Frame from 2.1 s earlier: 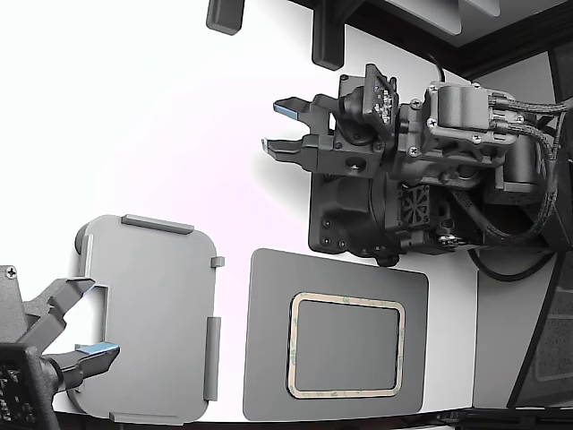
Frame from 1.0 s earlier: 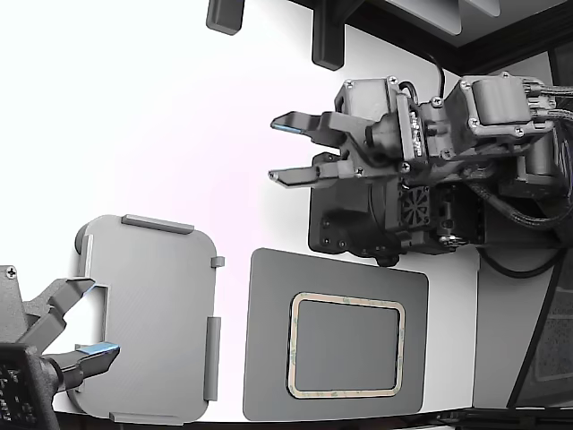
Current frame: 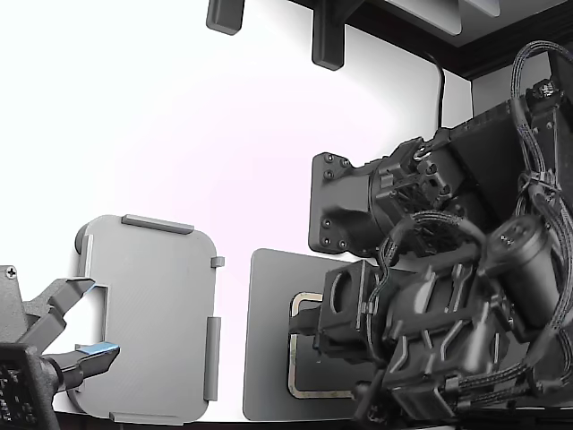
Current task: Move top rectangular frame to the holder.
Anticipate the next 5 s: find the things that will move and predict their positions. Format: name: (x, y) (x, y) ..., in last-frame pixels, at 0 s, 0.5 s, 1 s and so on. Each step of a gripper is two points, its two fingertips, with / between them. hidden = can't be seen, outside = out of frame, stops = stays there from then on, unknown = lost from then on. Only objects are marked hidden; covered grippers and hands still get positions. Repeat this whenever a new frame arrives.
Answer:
tan rectangular frame: (346, 346) (346, 346) (346, 346) (346, 346) (346, 347) (346, 349) (353, 373) (360, 396) (278, 358) (193, 331) (161, 326)
right gripper: (315, 362)/(289, 328) (316, 373)/(294, 356) (311, 374)/(290, 364) (303, 370)/(285, 365) (295, 364)/(285, 361) (295, 362)/(287, 358) (299, 350)/(291, 345) (302, 339)/(294, 331) (257, 272)/(255, 262) (182, 239)/(182, 229) (155, 236)/(156, 226)

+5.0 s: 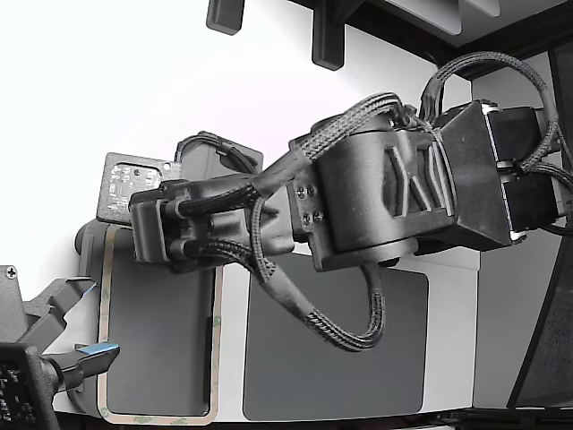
tan rectangular frame: (161, 326) (157, 325) (154, 325) (153, 323) (153, 322) stops
right gripper: (155, 236)/(156, 226) (151, 237)/(152, 227) (149, 237)/(150, 227) (148, 235)/(149, 225) (148, 235)/(149, 225) (149, 236)/(150, 223) (150, 239)/(151, 221) (152, 242)/(153, 219) (187, 186)/(183, 183) (244, 91)/(232, 126) (266, 97)/(254, 137)

